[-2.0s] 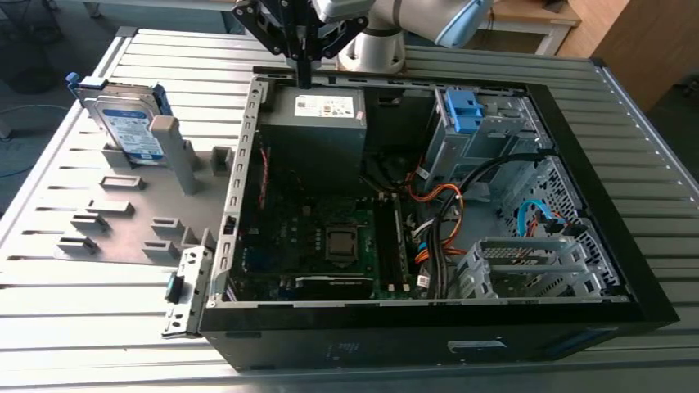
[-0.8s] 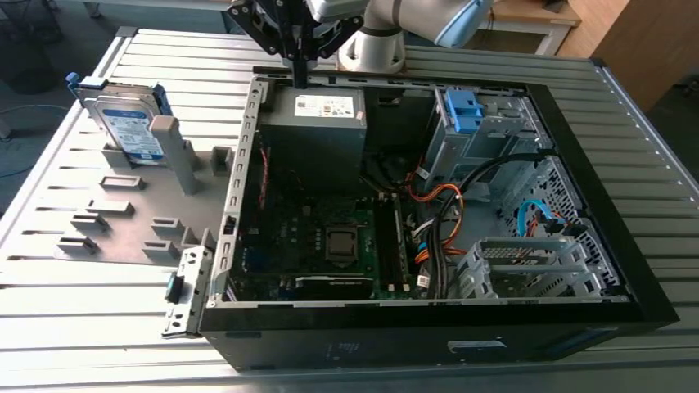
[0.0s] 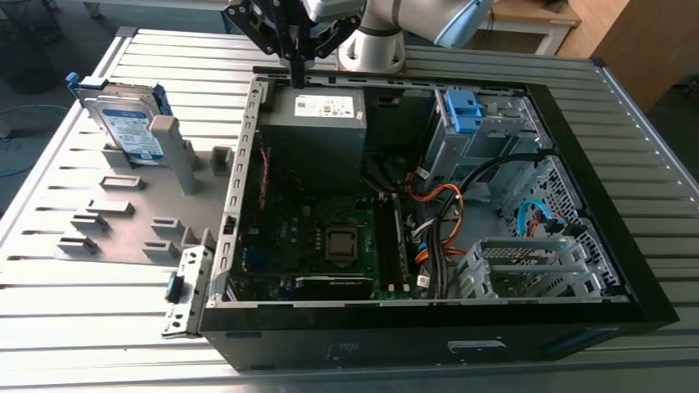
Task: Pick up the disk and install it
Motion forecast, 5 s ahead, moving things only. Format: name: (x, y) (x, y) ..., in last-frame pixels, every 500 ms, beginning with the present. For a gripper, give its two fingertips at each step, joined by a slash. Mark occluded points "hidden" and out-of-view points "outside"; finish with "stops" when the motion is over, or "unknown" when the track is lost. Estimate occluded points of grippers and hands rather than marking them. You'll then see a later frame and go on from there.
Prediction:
gripper: (303, 87)/(303, 87) (301, 87)/(301, 87) (299, 86)/(299, 86) (298, 86)/(297, 86) (296, 86)/(296, 86) (295, 86)/(294, 86) (293, 86)/(293, 86) (292, 86)/(291, 86) stops

